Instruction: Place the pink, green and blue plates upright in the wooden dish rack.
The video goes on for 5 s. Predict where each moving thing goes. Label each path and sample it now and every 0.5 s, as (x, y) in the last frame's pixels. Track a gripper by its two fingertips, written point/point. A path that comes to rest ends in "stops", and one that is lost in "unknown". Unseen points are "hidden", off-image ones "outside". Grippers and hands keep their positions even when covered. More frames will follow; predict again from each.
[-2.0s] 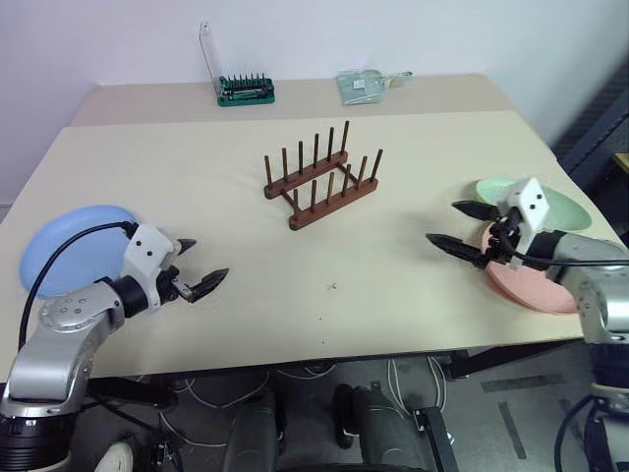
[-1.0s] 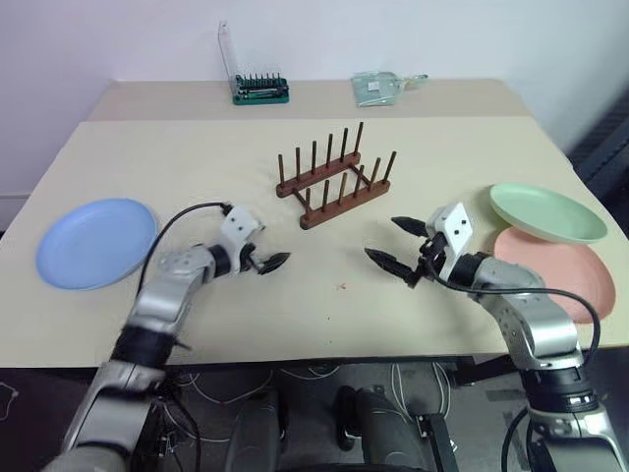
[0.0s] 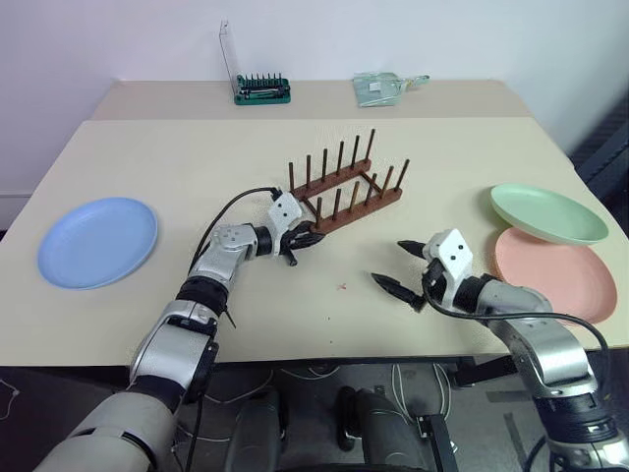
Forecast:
wooden dish rack: (346, 189) (377, 222) (375, 222) (374, 219) (366, 207) (371, 205) stops
pink plate: (555, 275) (554, 274) (551, 273) (550, 273) (545, 268) (550, 271) (551, 272) (538, 230) (515, 160) (491, 90) (447, 115)
green plate: (549, 214) (548, 213) (544, 212) (544, 213) (536, 210) (542, 213) (544, 213) (538, 210) (529, 206) (521, 203) (521, 202)
left gripper: (326, 234)/(316, 223) (337, 264)/(331, 244) (317, 270)/(309, 244) (343, 274)/(339, 263) (330, 256)/(322, 248) (369, 294)/(365, 282) (382, 307)/(379, 293) (382, 305)/(379, 291) (382, 300)/(379, 286) (382, 294)/(378, 281) (378, 289)/(374, 275)
right gripper: (371, 273)/(397, 242) (389, 290)/(413, 258) (403, 276)/(417, 259) (416, 256)/(420, 252) (420, 249)/(424, 244) (472, 283)/(497, 260) (500, 290)/(517, 276) (501, 247)/(512, 238) (496, 176)/(504, 170) (490, 105)/(495, 102) (457, 102)/(461, 98)

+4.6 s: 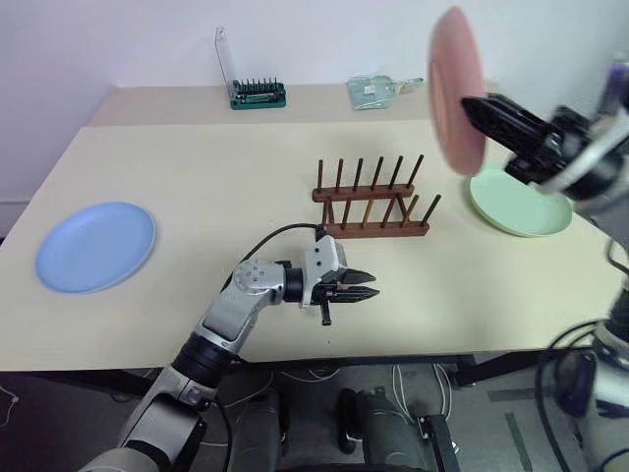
pink plate: (457, 91) (445, 121) (433, 150) (430, 159) (428, 162) (427, 166) (424, 165) (426, 165) (425, 165) stops
green plate: (520, 202) (522, 202) (523, 203) (525, 202) (530, 199) (534, 196) (513, 91) (406, 77) (387, 123) (382, 141) (377, 158)
left gripper: (380, 292)/(376, 278) (378, 288)/(373, 275) (375, 284)/(370, 271) (375, 283)/(370, 270) (376, 282)/(371, 268) (377, 280)/(372, 266) (365, 270)/(360, 258) (350, 256)/(343, 246) (333, 240)/(323, 232) (295, 201)/(280, 198) (257, 162)/(236, 163)
right gripper: (461, 101)/(466, 97) (456, 102)/(460, 98) (451, 103)/(454, 99) (468, 123)/(473, 119) (490, 171)/(494, 163) (511, 218)/(515, 207) (502, 108)/(506, 101) (404, 71)/(410, 68) (380, 119)/(386, 111) (361, 142)/(369, 123) (341, 166)/(352, 136)

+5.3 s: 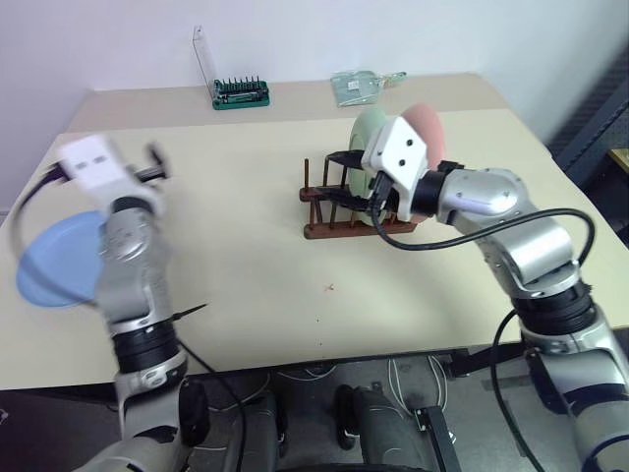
pink plate: (416, 163) (425, 165) (431, 167) (430, 166) (429, 166) (428, 165) (428, 165) (425, 164) stops
green plate: (371, 165) (380, 167) (385, 167) (384, 167) (383, 167) (381, 166) (381, 166) (378, 166) stops
blue plate: (77, 258) (85, 251) (117, 196) (179, 96) (229, 82) (280, 69) (284, 89) (307, 116) (323, 113) (328, 129) (327, 154)
left gripper: (120, 153)/(98, 155) (103, 232)/(93, 241) (99, 224)/(95, 235) (126, 130)/(124, 137) (169, 103)/(164, 109) (213, 76)/(204, 82) (186, 156)/(169, 157) (229, 216)/(209, 213) (250, 222)/(232, 217) (272, 233)/(255, 226) (287, 246)/(271, 236)
right gripper: (314, 188)/(327, 156) (312, 196)/(324, 167) (314, 204)/(326, 171) (306, 202)/(320, 156) (299, 167)/(308, 149) (292, 132)/(297, 142) (278, 100)/(288, 96) (289, 88)/(298, 83) (316, 60)/(321, 57) (326, 66)/(331, 63) (321, 71)/(327, 66)

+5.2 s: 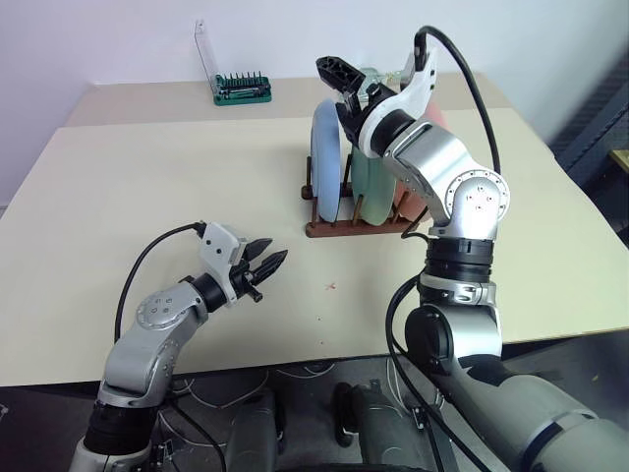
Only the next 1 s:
left gripper: (288, 250)/(273, 238) (292, 253)/(277, 241) (271, 259)/(257, 248)
right gripper: (316, 63)/(324, 57) (333, 54)/(345, 53) (452, 214)/(482, 189)

